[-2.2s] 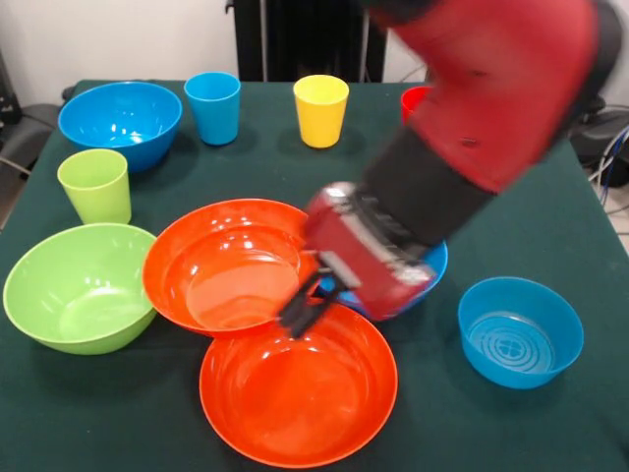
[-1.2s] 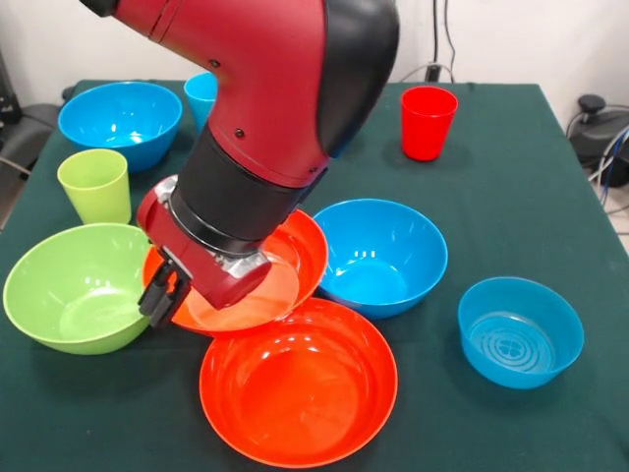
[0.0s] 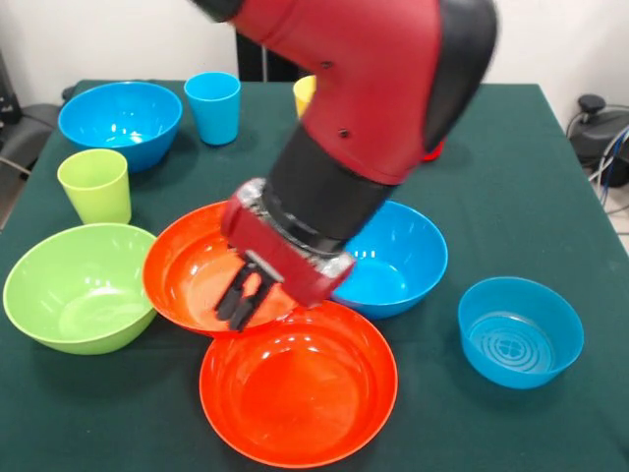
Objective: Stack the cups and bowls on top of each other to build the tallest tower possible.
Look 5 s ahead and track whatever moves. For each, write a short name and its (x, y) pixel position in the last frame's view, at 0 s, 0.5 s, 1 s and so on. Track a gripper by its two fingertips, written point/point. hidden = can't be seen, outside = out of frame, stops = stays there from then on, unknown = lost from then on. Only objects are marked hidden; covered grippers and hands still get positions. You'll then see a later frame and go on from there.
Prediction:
orange bowl: (236, 268) (236, 268) (236, 268) (236, 268) (236, 268) (236, 268) (236, 273) (236, 282) stops
robot gripper: (220, 316)/(235, 327) (270, 308)/(287, 320) (266, 296)/(287, 311) (248, 265)/(295, 308) (253, 235)/(297, 280) (269, 224)/(307, 268) (278, 226)/(313, 269) (278, 226)/(316, 268) (271, 236)/(314, 280) (260, 262)/(310, 306) (252, 282)/(306, 327)

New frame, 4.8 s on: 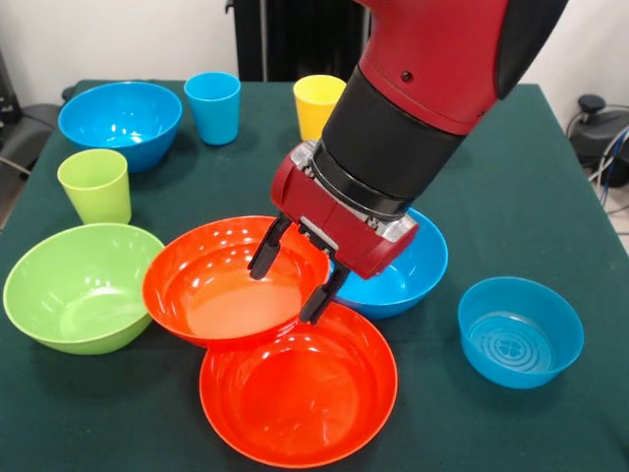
robot gripper: (255, 275)/(307, 321) (249, 289)/(306, 334) (247, 292)/(305, 337) (250, 280)/(304, 325) (253, 276)/(305, 321) (263, 285)/(316, 330) (282, 270)/(333, 318) (289, 228)/(328, 277) (287, 212)/(319, 260) (293, 213)/(328, 263) (319, 214)/(366, 266)

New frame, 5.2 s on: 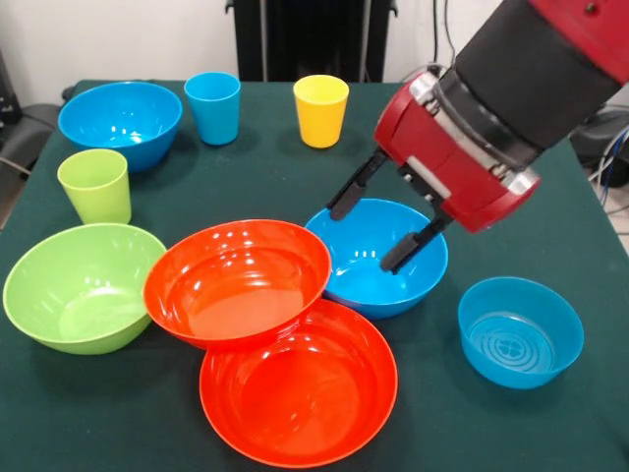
robot gripper: (333, 215)/(387, 268) (337, 248)/(399, 300) (327, 258)/(387, 307) (310, 260)/(365, 311) (298, 264)/(352, 314) (296, 265)/(348, 315) (298, 264)/(350, 314) (295, 263)/(347, 312) (293, 268)/(344, 317) (290, 281)/(343, 329) (288, 280)/(340, 327)

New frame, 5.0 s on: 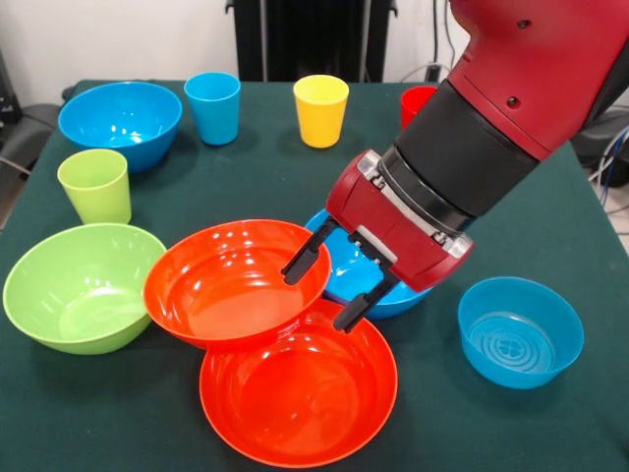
orange bowl: (238, 285) (238, 285) (237, 284) (236, 282) (236, 282) (236, 282) (236, 282) (233, 278) (231, 276) (199, 263) (199, 263)
robot gripper: (288, 280)/(340, 327) (293, 297)/(311, 313) (288, 304)/(303, 316) (285, 306)/(299, 318) (266, 289)/(314, 334) (262, 289)/(309, 334) (255, 287)/(301, 332) (243, 285)/(288, 330) (244, 298)/(278, 329) (250, 308)/(265, 323) (250, 308)/(265, 323)

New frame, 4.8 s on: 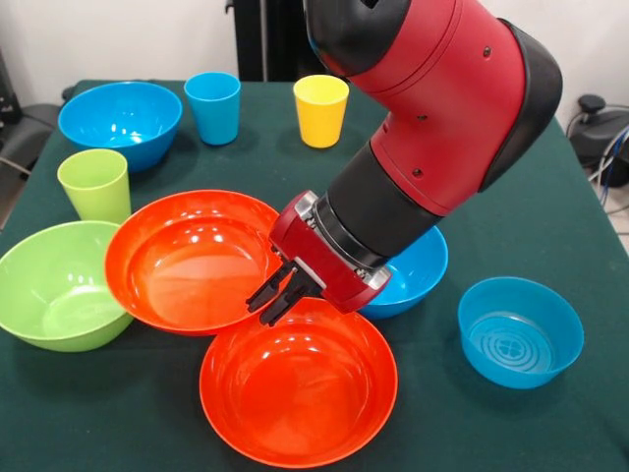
orange bowl: (199, 263) (199, 263) (200, 251) (201, 239) (205, 220) (238, 209) (265, 205) (286, 195) (303, 189) (319, 191) (345, 197)
robot gripper: (250, 308)/(265, 323) (250, 308)/(265, 323) (244, 294)/(259, 311) (241, 280)/(256, 298) (248, 262)/(263, 281) (282, 251)/(297, 270) (310, 246)/(324, 265) (328, 236)/(343, 255) (341, 228)/(356, 248) (353, 228)/(366, 250) (376, 238)/(388, 260)

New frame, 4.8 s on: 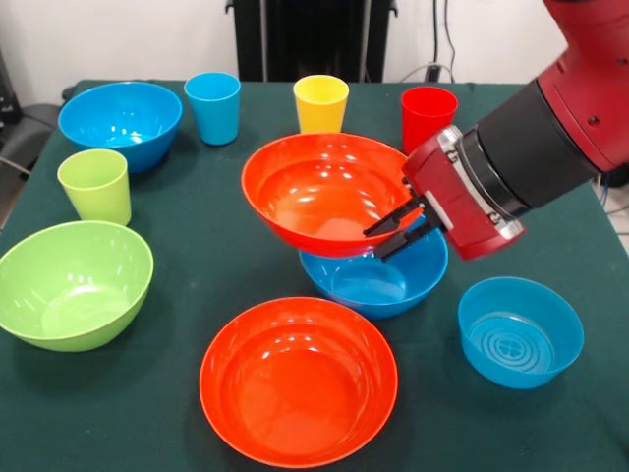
orange bowl: (334, 195) (362, 202) (386, 214) (388, 218) (382, 228) (376, 250) (357, 252) (336, 240) (331, 236) (331, 236) (367, 238)
robot gripper: (366, 234)/(377, 257) (391, 243)/(404, 265) (417, 255)/(429, 277) (420, 259)/(433, 281) (416, 267)/(429, 290) (412, 287)/(427, 309) (392, 291)/(406, 312) (372, 285)/(384, 302) (367, 283)/(379, 300) (367, 283)/(379, 300) (403, 279)/(415, 298)

